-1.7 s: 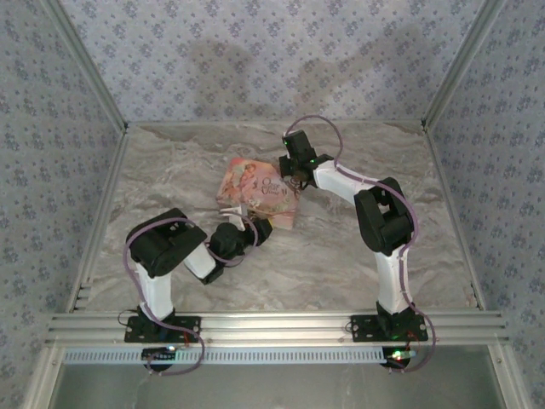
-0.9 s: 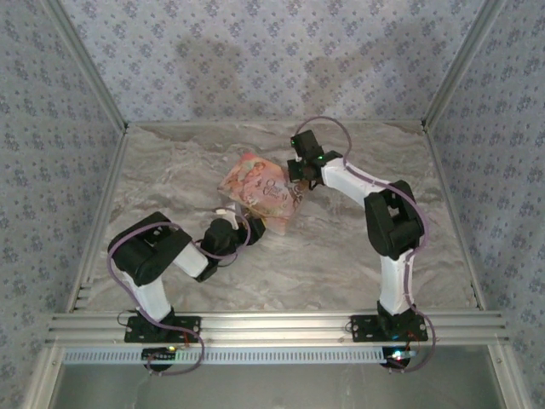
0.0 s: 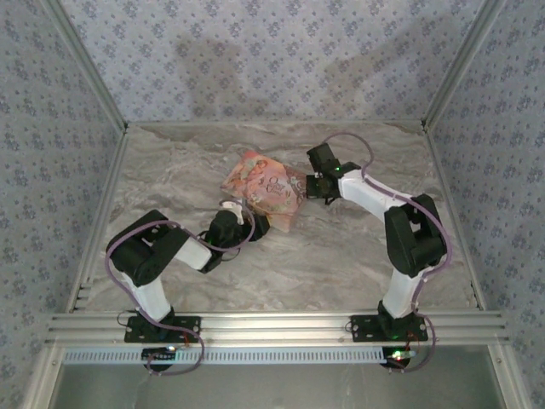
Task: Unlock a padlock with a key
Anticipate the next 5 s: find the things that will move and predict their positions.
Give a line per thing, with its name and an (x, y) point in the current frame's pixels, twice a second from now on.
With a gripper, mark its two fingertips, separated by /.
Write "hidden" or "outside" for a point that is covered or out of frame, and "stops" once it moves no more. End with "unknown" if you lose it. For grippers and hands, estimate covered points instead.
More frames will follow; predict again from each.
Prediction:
robot's left gripper: (259, 217)/(269, 215) (257, 216)/(268, 214) (257, 212)/(264, 211) (259, 211)/(264, 210) (255, 211)/(261, 209) (258, 209)/(259, 208) (262, 213)/(263, 213) (260, 215)/(267, 213) (259, 212)/(267, 211) (249, 211)/(260, 210) (258, 205)/(272, 206)
robot's right gripper: (317, 188)/(318, 188) (313, 175)/(313, 175) (313, 175)/(313, 175) (312, 176)/(313, 176) (311, 178)/(312, 178) (310, 179)/(311, 179) (316, 192)/(317, 192) (312, 199)/(312, 199) (309, 197)/(310, 197) (309, 195)/(309, 195) (308, 192)/(309, 192)

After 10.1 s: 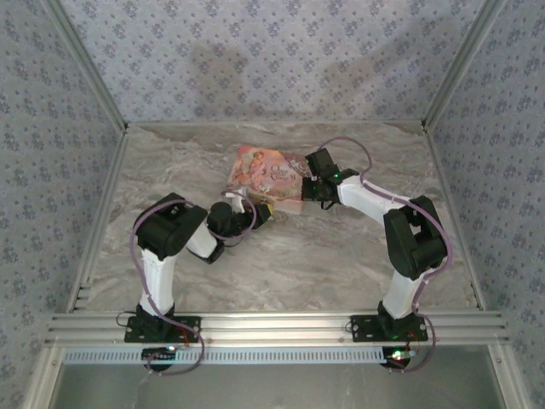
pink printed zipper pouch: (270, 177) (270, 177) (272, 178) (279, 176) stops
small blue padlock: (266, 205) (267, 205) (268, 207) (273, 204) stops
robot's left gripper: (268, 203)/(273, 202) (268, 202)/(269, 202) (269, 204)/(270, 203) (274, 200)/(275, 199) (274, 203)/(276, 202) (277, 202)/(280, 200) (285, 204)/(289, 202) (281, 203)/(283, 202) stops
robot's right gripper: (310, 190)/(311, 190) (310, 189)/(311, 189) (317, 195)/(318, 195) (303, 211)/(304, 211) (300, 216)/(300, 216) (300, 215)/(301, 215) (303, 213)/(303, 213) (303, 211)/(304, 211) (307, 209)/(307, 209) (308, 202)/(308, 202) (309, 205)/(310, 205)

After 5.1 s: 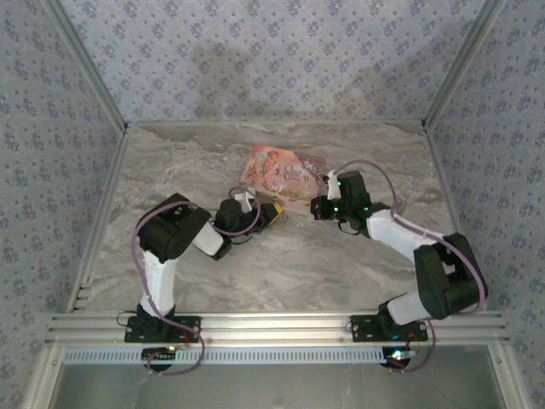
robot's left gripper: (282, 206)/(283, 205) (284, 208)/(284, 207) (287, 204)/(288, 203) (288, 203)/(288, 202) (289, 202)/(289, 200) (290, 202)/(290, 200) (290, 200)/(290, 199) (289, 198)/(289, 197) (290, 199)/(291, 198) (289, 197)/(290, 196) (287, 194)/(287, 193)
robot's right gripper: (310, 204)/(311, 204) (307, 216)/(307, 216) (300, 217)/(300, 217) (296, 216)/(296, 216) (293, 214)/(293, 215) (293, 213)/(293, 213) (293, 211)/(293, 211) (292, 209)/(292, 210) (291, 207)/(291, 207) (290, 204)/(290, 205) (287, 200)/(287, 201)

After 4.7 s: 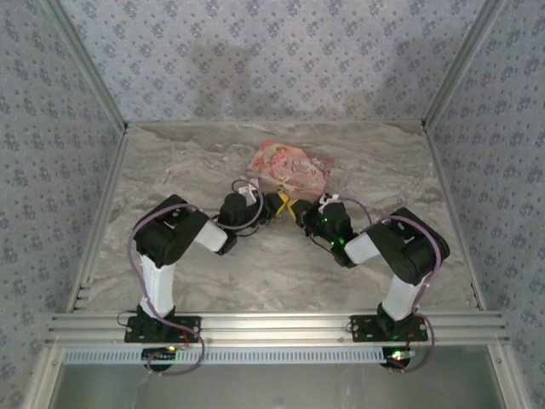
robot's left gripper: (289, 196)/(289, 195) (288, 198)/(288, 197) (291, 204)/(291, 203) (291, 204)/(292, 203) (291, 202)/(291, 202) (290, 201)/(291, 201) (288, 205)/(289, 203) (278, 212)/(281, 206) (252, 195)/(257, 188) (236, 168)/(249, 161) (250, 176)/(261, 171)
robot's right gripper: (290, 202)/(290, 203) (289, 201)/(290, 205) (294, 208)/(301, 211) (294, 217)/(305, 214) (287, 214)/(298, 208) (287, 214)/(294, 210) (287, 216)/(288, 215) (285, 227)/(285, 226) stops

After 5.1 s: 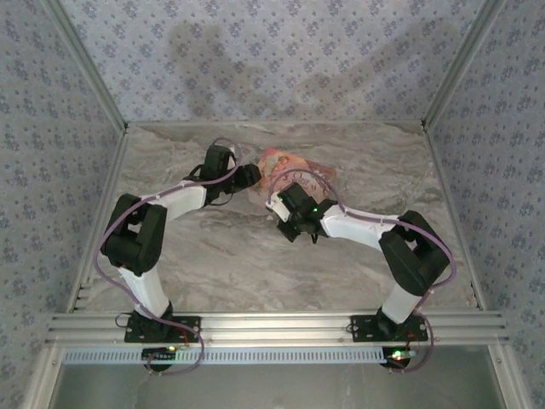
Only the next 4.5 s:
pink printed zipper pouch: (292, 181) (295, 186) (298, 190) stops
robot's left gripper: (250, 175)/(261, 170) (248, 173)/(259, 168) (255, 176)/(265, 171) (233, 172)/(245, 166) (212, 202)/(225, 195) (202, 207)/(216, 199) (200, 210)/(214, 202) (189, 203)/(215, 191) (156, 192)/(188, 185) (143, 203)/(173, 196)
robot's right gripper: (283, 222)/(283, 222) (278, 224)/(278, 224) (266, 212)/(266, 212) (268, 220)/(268, 220) (253, 246)/(254, 246) (239, 257)/(239, 257) (242, 249)/(248, 241) (286, 203)/(312, 189) (366, 190)/(399, 196) (370, 195)/(400, 200)

